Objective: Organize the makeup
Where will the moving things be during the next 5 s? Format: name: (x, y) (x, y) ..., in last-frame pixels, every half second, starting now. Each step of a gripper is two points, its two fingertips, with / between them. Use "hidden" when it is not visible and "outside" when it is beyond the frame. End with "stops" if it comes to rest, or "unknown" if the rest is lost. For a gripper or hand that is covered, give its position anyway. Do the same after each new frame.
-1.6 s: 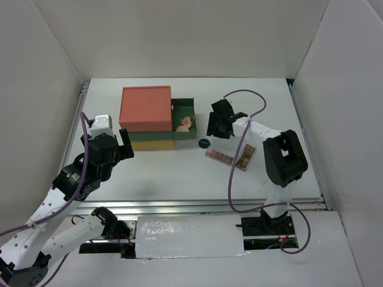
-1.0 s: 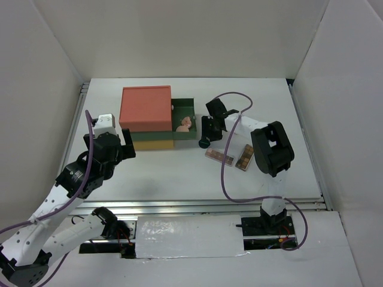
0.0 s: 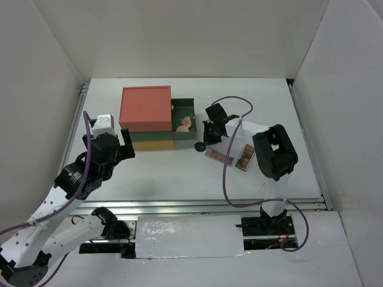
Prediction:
dark green round puff: (200, 146) (205, 137) (201, 122) (188, 111) (190, 123) (184, 124) hidden hidden hidden hidden hidden
green drawer: (174, 119) (174, 119) (174, 119) (174, 119) (174, 119) (168, 119) (157, 119) (152, 120) stops
robot's left gripper: (106, 146)/(129, 142) (106, 146)/(129, 142) (105, 146)/(129, 142) (105, 146)/(129, 142) (102, 146)/(126, 142) (100, 146)/(124, 141) (102, 146)/(126, 142) (112, 144)/(135, 143) (130, 104)/(154, 102) (131, 103)/(153, 102) (136, 106)/(157, 105)
robot's right gripper: (205, 144)/(205, 144) (205, 141)/(205, 141) (213, 113)/(213, 113) (186, 111)/(199, 112) (207, 110)/(207, 110) (192, 121)/(192, 121) (178, 124)/(178, 124) (173, 121)/(173, 121) (175, 128)/(188, 131) (180, 126)/(188, 130) (176, 126)/(180, 131)

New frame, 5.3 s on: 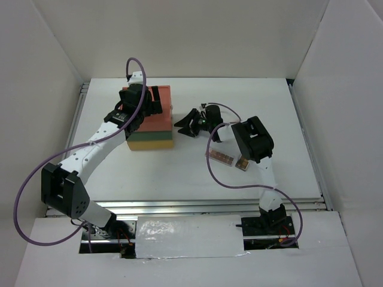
yellow drawer: (151, 130) (151, 129) (151, 129) (151, 129) (157, 129) (168, 129) stops
robot's left gripper: (136, 106)/(157, 104) (137, 107)/(157, 104) (137, 107)/(158, 104) (137, 107)/(157, 104) (137, 107)/(158, 104) (137, 107)/(158, 104) (137, 107)/(158, 104) (139, 108)/(160, 106) (138, 112)/(161, 110) (127, 137)/(149, 135) (125, 149)/(147, 150)
robot's right gripper: (175, 125)/(178, 131) (172, 122)/(174, 128) (172, 124)/(174, 128) (172, 126)/(173, 128) (179, 126)/(180, 128) (191, 125)/(192, 127) (200, 124)/(201, 125) (209, 113)/(221, 120) (220, 135)/(239, 135) (212, 160)/(228, 152) (209, 158)/(221, 149)

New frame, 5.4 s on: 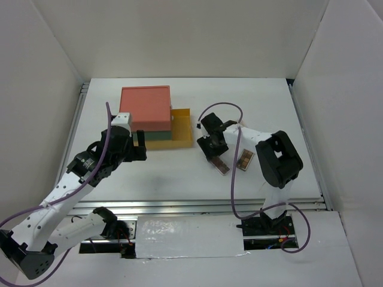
long pink eyeshadow palette: (218, 163) (200, 137) (184, 124) (183, 126) (185, 130) stops
brown eyeshadow palette: (245, 157) (245, 157) (245, 157) (245, 157) (245, 157) (245, 157) (246, 158) (245, 157) (218, 134) (193, 124) (186, 127)
robot's left gripper: (122, 148)/(144, 148) (115, 149)/(138, 148) stops
robot's right gripper: (209, 160)/(218, 155) (193, 128)/(204, 128) (181, 111)/(190, 116) (177, 112)/(191, 118) (210, 111)/(226, 120) (239, 147)/(255, 159) (240, 155)/(254, 165) (241, 154)/(251, 160) (222, 141)/(233, 145) (187, 119)/(198, 120) (179, 122)/(190, 122)

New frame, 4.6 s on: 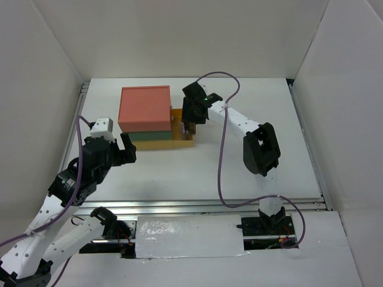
brown eyeshadow palette: (190, 123) (185, 128) stops
small colorful square palette: hidden hidden hidden (238, 127) (238, 127) (238, 126) (238, 126) (239, 126) (220, 120) (194, 114) (186, 121)
robot's left gripper: (112, 149)/(135, 147) (113, 149)/(136, 147) (114, 149)/(136, 147) (115, 149)/(137, 147) (121, 149)/(143, 149) (124, 149)/(145, 150) (125, 150)/(146, 151) (125, 150)/(146, 151) (126, 149)/(147, 151) (122, 148)/(144, 149) (122, 148)/(143, 149)
robot's right gripper: (185, 121)/(196, 122) (179, 123)/(190, 124) (181, 118)/(200, 120) (226, 112)/(245, 113) (230, 120)/(247, 116) (230, 125)/(246, 122) (230, 131)/(245, 128) (233, 130)/(246, 127) (224, 127)/(238, 125) (178, 111)/(193, 110) (179, 122)/(193, 122)

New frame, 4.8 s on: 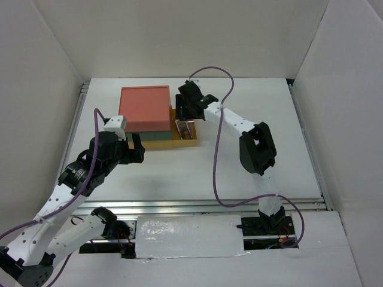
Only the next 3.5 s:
yellow drawer: (175, 128) (175, 128) (175, 128) (169, 129) (159, 129) (150, 130) stops
small colorful square palette: (187, 117) (184, 128) (184, 128) (179, 129) hidden hidden hidden hidden
robot's left gripper: (122, 148)/(143, 149) (122, 148)/(143, 149) (106, 147)/(129, 142) (98, 128)/(118, 117) (109, 123)/(129, 114) (116, 121)/(135, 113) (118, 122)/(138, 115) (94, 114)/(118, 106)
robot's right gripper: (179, 116)/(194, 116) (177, 124)/(195, 124) (211, 116)/(211, 116) (196, 123)/(196, 123) (180, 125)/(180, 125) (172, 126)/(172, 126) (180, 126)/(190, 128) (232, 104)/(254, 109)

